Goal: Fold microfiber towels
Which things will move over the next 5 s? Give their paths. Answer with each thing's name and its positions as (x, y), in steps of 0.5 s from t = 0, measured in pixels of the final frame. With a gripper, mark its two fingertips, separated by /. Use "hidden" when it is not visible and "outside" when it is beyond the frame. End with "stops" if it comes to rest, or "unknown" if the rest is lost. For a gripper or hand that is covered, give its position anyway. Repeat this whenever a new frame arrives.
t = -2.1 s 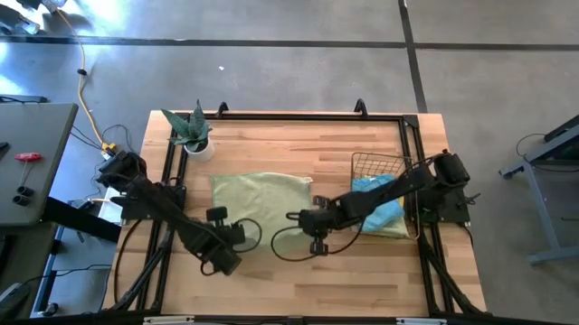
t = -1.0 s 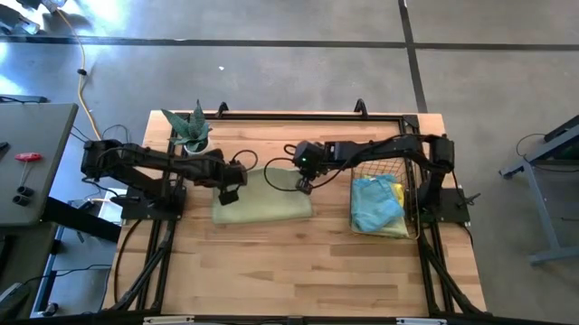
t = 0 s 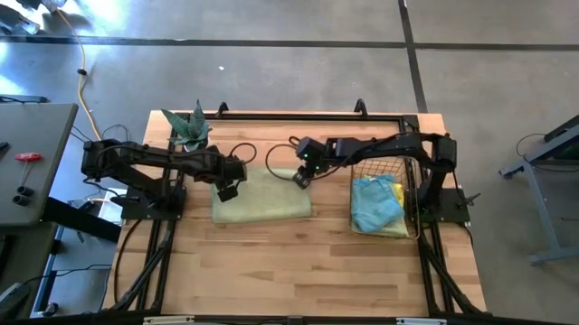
light green microfiber towel: (261, 196) (261, 196) (271, 195) (280, 196) (280, 196) (280, 196) (280, 196) (277, 201) (272, 209) (266, 215) (266, 216)
robot's left gripper: (222, 170)/(226, 177) (219, 196)/(222, 203) (228, 203)/(232, 208) (256, 205)/(259, 210) (258, 198)/(260, 205) (256, 206)/(258, 213) (257, 200)/(260, 206) (252, 209)/(255, 215) (240, 225)/(244, 231) stops
robot's right gripper: (299, 173)/(305, 167) (302, 191)/(310, 189) (302, 196)/(309, 191) (303, 177)/(308, 171) (304, 187)/(309, 181) (293, 181)/(297, 174) (311, 186)/(316, 179) (306, 183)/(311, 176) (304, 178)/(310, 172) (301, 189)/(308, 183) (295, 189)/(303, 183)

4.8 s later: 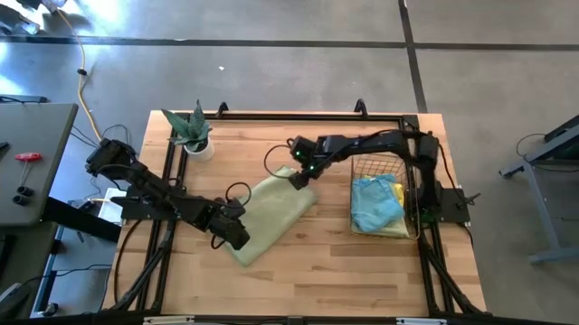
light green microfiber towel: (266, 215) (265, 217) (264, 219) (265, 219) (280, 198) (280, 200) (273, 207) (270, 209) (270, 211) stops
robot's left gripper: (240, 223)/(244, 228) (240, 223)/(244, 228) (241, 222)/(245, 228) (242, 224)/(246, 229) (252, 229)/(256, 233) (257, 232)/(261, 235) (259, 243)/(262, 246) (249, 237)/(250, 240) (242, 230)/(243, 232) (241, 227)/(242, 230) (242, 223)/(244, 226)
robot's right gripper: (297, 184)/(305, 179) (295, 191)/(302, 185) (292, 202)/(296, 198) (295, 199)/(296, 199) (312, 168)/(312, 168) (302, 183)/(302, 183) (279, 201)/(279, 201) (266, 214)/(266, 214) (269, 222)/(269, 222) (271, 227)/(272, 225) (286, 219)/(289, 211)

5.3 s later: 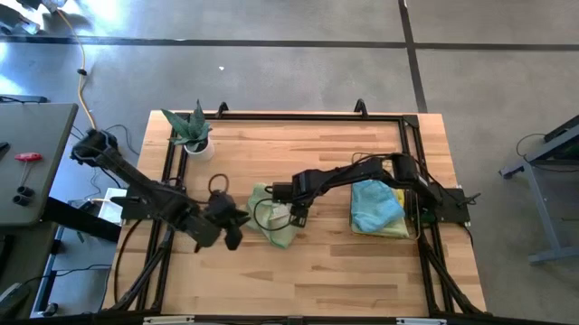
light green microfiber towel: (272, 215) (269, 216) (266, 217) (264, 218) (264, 218) (263, 219) (261, 224) stops
robot's left gripper: (248, 215)/(250, 218) (264, 233)/(265, 237) (269, 234)/(271, 237) (253, 241)/(254, 245) (256, 223)/(259, 227) (255, 215)/(258, 218) (239, 235)/(241, 239) (252, 215)/(254, 219) (250, 223)/(252, 226) (239, 242)/(241, 246) (241, 242)/(243, 245)

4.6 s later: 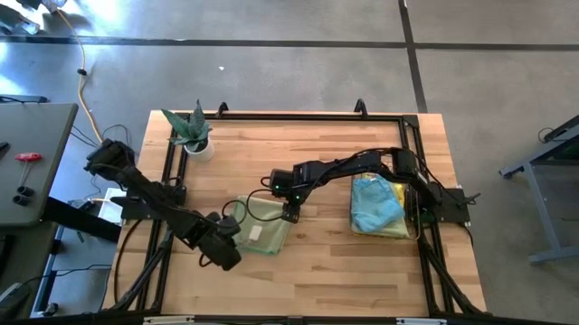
light green microfiber towel: (261, 225) (261, 225) (261, 225) (269, 221) (269, 224) (269, 224) (268, 222) (255, 209) (251, 208) stops
robot's left gripper: (235, 243)/(237, 247) (246, 233)/(248, 237) (251, 220)/(253, 223) (240, 224)/(242, 227) (242, 229)/(244, 232) (266, 222)/(267, 227) (271, 220)/(271, 224) (254, 202)/(257, 205) (246, 195)/(248, 198) (242, 206)/(244, 209) (241, 206)/(244, 209)
robot's right gripper: (288, 210)/(290, 202) (287, 210)/(289, 201) (286, 209)/(289, 201) (288, 199)/(291, 191) (304, 184)/(305, 173) (306, 184)/(309, 173) (307, 190)/(310, 178) (304, 172)/(310, 162) (304, 155)/(310, 146) (292, 183)/(298, 178) (283, 180)/(290, 178)

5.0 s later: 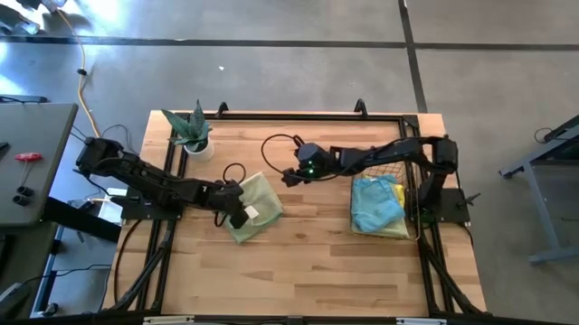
light green microfiber towel: (250, 208) (252, 209) (252, 209) (252, 209) (266, 203) (280, 197) (313, 175) (355, 142) (372, 129) (372, 170) (369, 165)
robot's left gripper: (241, 206)/(244, 209) (244, 206)/(247, 208) (244, 207)/(247, 209) (245, 204)/(247, 207) (248, 206)/(250, 208) (261, 201)/(262, 203) (252, 185)/(253, 188) (250, 183)/(252, 185) (250, 179)/(251, 182) (249, 181)/(251, 184) (249, 177)/(251, 179)
robot's right gripper: (283, 180)/(290, 178) (275, 188)/(285, 185) (266, 202)/(275, 197) (265, 205)/(272, 200) (268, 200)/(269, 200) (280, 190)/(281, 190) (313, 167)/(313, 167) (363, 140)/(363, 140) (389, 120)/(389, 120) (376, 184)/(376, 184) (382, 174)/(382, 174)

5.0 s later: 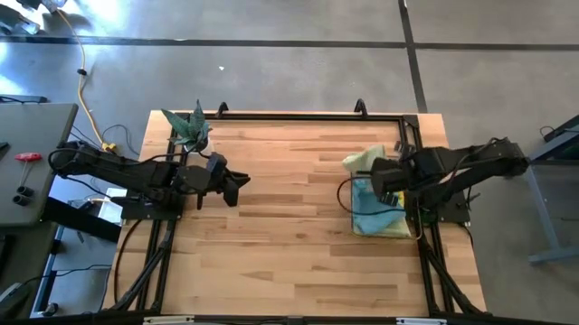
light green microfiber towel: (369, 165) (371, 148) (372, 150) (373, 152) (376, 157) (379, 165) (376, 183) (375, 195) (375, 201) stops
robot's left gripper: (249, 177)/(251, 179) (249, 178)/(251, 181) (249, 178)/(251, 181) (249, 178)/(251, 180) (249, 178)/(251, 180) (249, 180)/(251, 182) (251, 189)/(253, 191) (256, 197)/(258, 200) stops
robot's right gripper: (382, 174)/(382, 174) (388, 145)/(388, 145) (393, 137)/(393, 136) (389, 156)/(389, 155) (391, 154)/(391, 154) (392, 162)/(392, 162) (383, 193)/(383, 193) (380, 219)/(380, 217) (381, 227)/(380, 217) (388, 225)/(389, 215) (389, 231)/(389, 221)

